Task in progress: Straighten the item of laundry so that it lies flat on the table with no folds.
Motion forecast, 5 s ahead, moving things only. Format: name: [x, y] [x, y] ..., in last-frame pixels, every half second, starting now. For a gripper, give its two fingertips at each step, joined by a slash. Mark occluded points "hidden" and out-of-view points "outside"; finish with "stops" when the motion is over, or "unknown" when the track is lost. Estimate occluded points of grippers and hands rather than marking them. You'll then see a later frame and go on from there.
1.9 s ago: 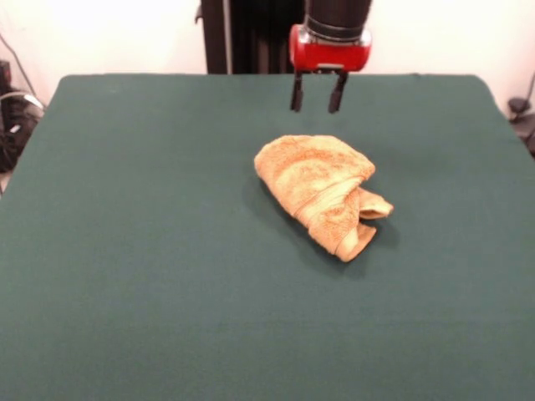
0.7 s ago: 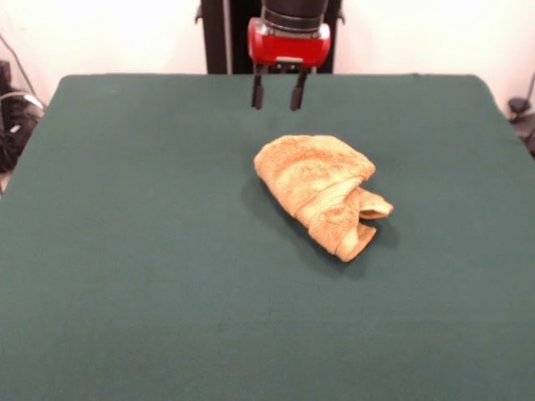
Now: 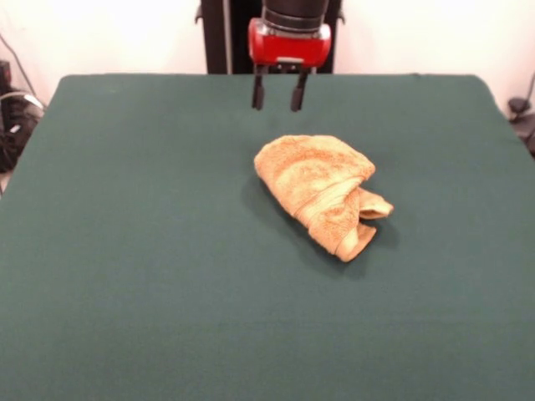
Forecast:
gripper: [292, 110]/[264, 109] [306, 114]/[277, 113] [310, 116]/[280, 115] [313, 122]/[282, 120] [320, 139]/[291, 139] [330, 155]/[303, 156] [327, 161]/[327, 161] [328, 161]/[328, 161] [340, 157]/[340, 157] [348, 148]/[348, 148] [361, 144]/[361, 144]

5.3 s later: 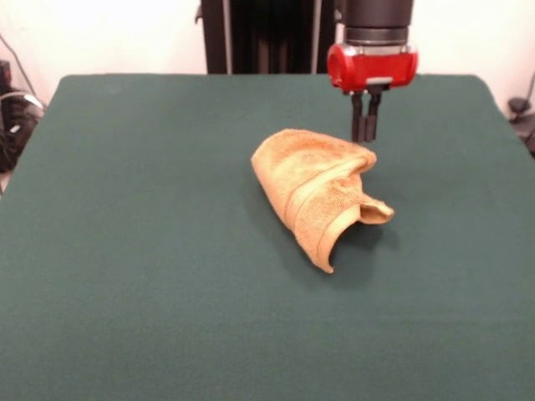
orange towel: [318, 189] [318, 189] [318, 189] [318, 189] [318, 189] [317, 189] [312, 192] [311, 197] stops
gripper: [364, 141]/[364, 141] [360, 137]/[360, 137] [370, 136]/[338, 136] [364, 139]/[330, 138] [349, 145]/[316, 144] [312, 169]/[280, 168] [302, 185]/[271, 186] [305, 196]/[273, 198] [305, 197]/[279, 200] [297, 199]/[291, 199] [299, 198]/[294, 198]

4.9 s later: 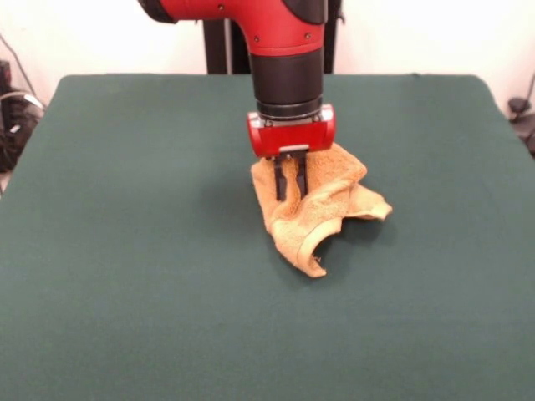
orange towel: [312, 199] [324, 194] [348, 165] [347, 139] [334, 118] [334, 98] [342, 89] [353, 103] [366, 117] [385, 117] [415, 112]
gripper: [298, 199]/[293, 199] [314, 182]/[309, 183] [348, 141]/[343, 142] [349, 112]/[344, 112] [347, 93]/[342, 94] [357, 70]/[352, 70] [365, 65]/[359, 65] [375, 82]/[369, 83] [390, 94]/[384, 95] [411, 91]/[406, 92] [449, 86]/[444, 87]

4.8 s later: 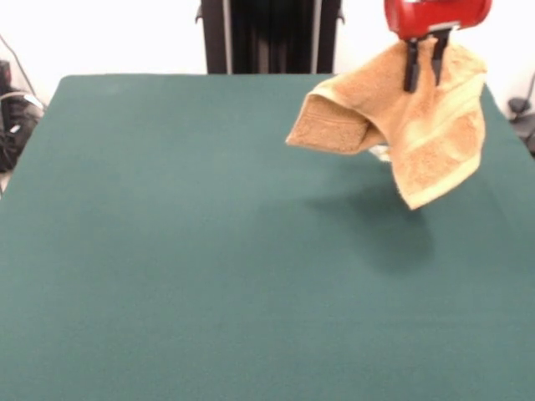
orange towel: [400, 114] [436, 109] [451, 105] [478, 102] [505, 103] [515, 104] [518, 108] [518, 114] [516, 117] [504, 114] [472, 111]
gripper: [430, 89]/[425, 90] [466, 83]/[460, 84] [478, 80]/[473, 81] [507, 79]/[502, 81] outside outside outside outside outside outside [505, 88]/[499, 88]

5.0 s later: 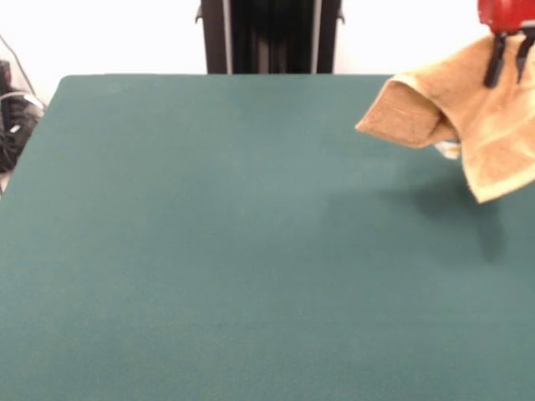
orange towel: [472, 111] [429, 110] [395, 105] [361, 105] [336, 115] [318, 112] [298, 99] [299, 74] [306, 62] [302, 75] [303, 95]
gripper: [504, 88]/[498, 89] [453, 90]/[448, 90] [412, 85]/[407, 85] [380, 86]/[375, 85] [359, 99]/[354, 98] [346, 96]/[341, 95] [315, 79]/[310, 79] [318, 53]/[313, 52] [324, 41]/[318, 40] [320, 53]/[315, 53] [322, 77]/[318, 77]

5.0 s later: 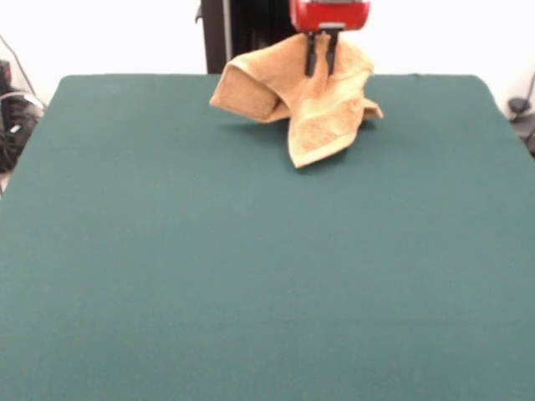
orange towel: [303, 95] [303, 97] [303, 94] [294, 75] [288, 58] [286, 50] [287, 42] [286, 37] [286, 35] [289, 46] [295, 63]
gripper: [322, 76]/[318, 76] [321, 88]/[317, 88] [321, 84]/[317, 85] [313, 63]/[309, 63] [309, 41]/[305, 42] [307, 33]/[304, 34] [309, 23]/[306, 23] [308, 14]/[305, 14] [309, 14]/[306, 15] [312, 29]/[309, 29] [311, 51]/[308, 52]

